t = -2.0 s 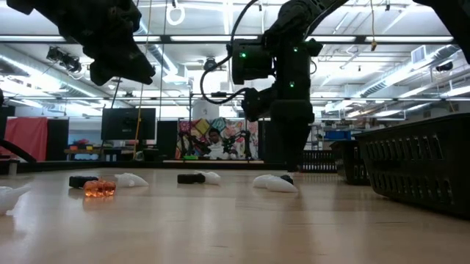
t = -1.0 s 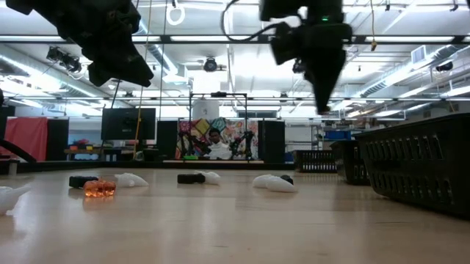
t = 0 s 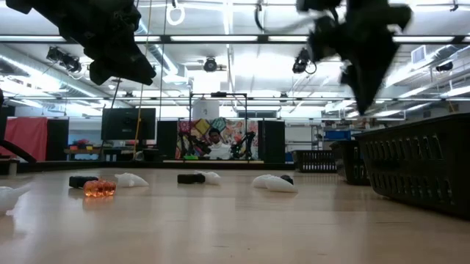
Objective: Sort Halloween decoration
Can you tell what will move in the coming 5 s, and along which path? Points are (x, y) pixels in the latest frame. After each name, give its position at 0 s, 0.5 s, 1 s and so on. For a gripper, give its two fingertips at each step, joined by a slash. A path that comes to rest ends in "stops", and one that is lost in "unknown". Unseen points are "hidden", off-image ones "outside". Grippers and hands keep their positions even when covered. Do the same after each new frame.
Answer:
white ghost figurine: (206, 177) (206, 177) hidden hidden hidden hidden (201, 176) (207, 158) (240, 133) (292, 126) (324, 138)
white ghost figurine: (209, 178) (209, 178) (209, 178) (210, 178) (212, 178) (217, 179) (222, 179) stops
robot's left gripper: (151, 83)/(154, 76) (150, 92)/(154, 84) (139, 103)/(142, 97) (135, 105)/(139, 100) (135, 105)/(139, 99) (136, 105)/(139, 99) (135, 105)/(139, 100) (131, 109)/(134, 103) (129, 110)/(133, 104) (129, 110)/(133, 104) (135, 105)/(140, 98)
robot's right gripper: (372, 108)/(366, 117) (259, 98)/(259, 108) (192, 163)/(202, 165) (207, 186)/(214, 183) (202, 184)/(206, 182) (201, 182)/(204, 181) (202, 181)/(204, 181) (208, 164)/(209, 164) (238, 134)/(238, 134) (292, 124)/(293, 124) (323, 137)/(325, 137)

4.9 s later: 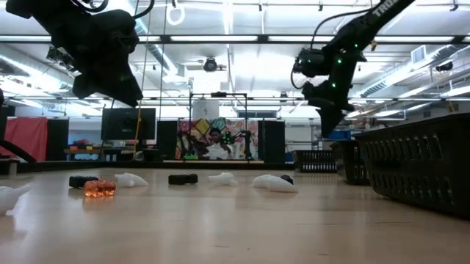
white ghost figurine: (267, 181) (267, 181) (267, 181) (267, 181) (266, 181) (265, 182) (264, 182) (259, 181) (251, 171) (245, 156) (255, 143)
white ghost figurine: (281, 185) (281, 185) (281, 185) (281, 185) (283, 185) (290, 184) (296, 184) stops
robot's left gripper: (135, 105)/(140, 98) (135, 105)/(140, 98) (136, 105)/(140, 98) (140, 101)/(142, 96) (151, 97)/(152, 93) stops
robot's right gripper: (322, 137)/(323, 136) (324, 137)/(327, 138) (301, 127)/(304, 129) (243, 93)/(246, 100) (234, 137)/(242, 148) (256, 169)/(261, 170) (258, 190)/(263, 187) (259, 187)/(261, 186) (253, 169)/(254, 169) (249, 148)/(250, 149) (261, 145)/(261, 145)

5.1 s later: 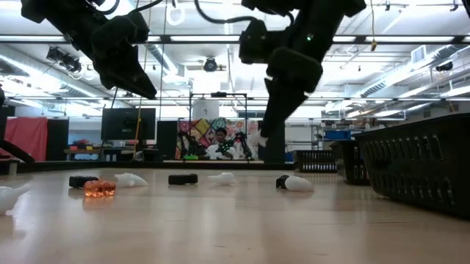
white ghost figurine: (258, 140) (282, 143) (306, 145) hidden hidden hidden hidden hidden hidden hidden hidden
robot's left gripper: (153, 97)/(154, 94) (153, 97)/(155, 94) (154, 96)/(157, 91) (157, 93)/(162, 86) (158, 89)/(163, 81) (158, 89)/(162, 82) (159, 89)/(162, 82) (158, 90)/(161, 83) (157, 91)/(160, 85) (156, 92)/(159, 86) (154, 94)/(157, 88)
robot's right gripper: (262, 137)/(263, 137) (290, 113)/(290, 112) (320, 133)/(320, 132) (325, 153)/(326, 152) (324, 140)/(327, 141) (281, 100)/(284, 106) (268, 94)/(270, 110) (276, 132)/(271, 142) (300, 173)/(295, 172) (291, 172)/(287, 171) (285, 186)/(283, 184)

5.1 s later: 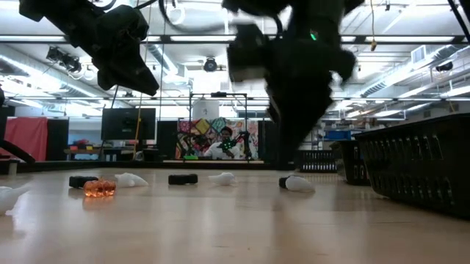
small black figurine: (288, 182) (288, 182) (288, 182) (288, 182) (269, 181) (262, 180) (264, 180) (265, 179) (266, 179) (271, 152) hidden
robot's right gripper: (278, 170)/(276, 169) (281, 156)/(290, 161) (286, 163)/(302, 169) (276, 175)/(300, 181) (262, 181)/(285, 186) (265, 194)/(280, 197) (250, 183)/(269, 188) (253, 184)/(268, 188) (261, 186)/(265, 187) (260, 153)/(262, 156) (387, 96)/(380, 104)

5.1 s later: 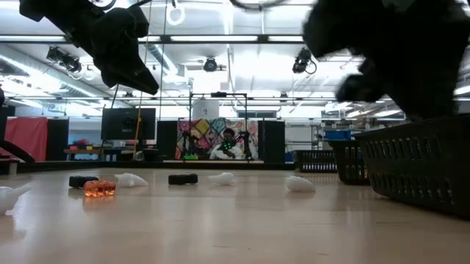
white ghost figurine: (300, 184) (300, 184) (300, 184) (300, 184) (299, 184) (297, 183) (286, 164) (265, 136) (292, 128) (318, 145) hidden
robot's left gripper: (155, 93)/(157, 89) (156, 92)/(157, 88) (156, 92)/(158, 87) (156, 92)/(158, 87) (156, 93)/(158, 88) (153, 96)/(155, 92) (153, 96)/(155, 92) (153, 96)/(155, 92) (154, 95)/(157, 90) (160, 93)/(165, 86) (170, 99)/(176, 91)
robot's right gripper: (432, 118)/(422, 124) outside (362, 83)/(349, 104) (294, 140)/(290, 154) (297, 187)/(292, 188) (292, 189)/(288, 187) (284, 168)/(282, 169) (259, 135)/(260, 135) (292, 127)/(294, 127) (318, 150)/(320, 151) (315, 140)/(319, 142)

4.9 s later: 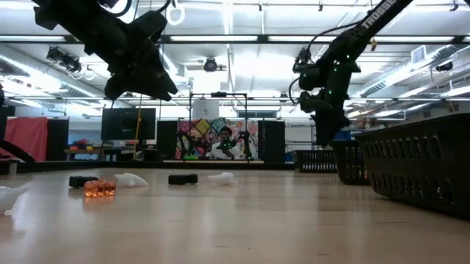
white ghost figurine: (222, 179) (222, 179) (222, 179) (223, 179) (224, 179) (225, 179) (237, 178) (252, 140) (287, 128) hidden hidden
robot's left gripper: (170, 99)/(176, 92) (155, 106)/(157, 97) (126, 109)/(121, 102) (126, 100)/(121, 93) (129, 98)/(126, 90) (130, 97)/(126, 89) (128, 99)/(125, 92) (130, 99)/(126, 92) (144, 94)/(143, 86) (154, 93)/(155, 85) (150, 91)/(151, 83)
robot's right gripper: (317, 146)/(322, 148) (278, 113)/(281, 118) (233, 107)/(234, 119) (218, 151)/(219, 157) (219, 185)/(218, 184) (224, 191)/(223, 190) (231, 183)/(230, 183) (245, 151)/(245, 151) (282, 122)/(283, 122) (312, 142)/(316, 143) (299, 128)/(304, 130)

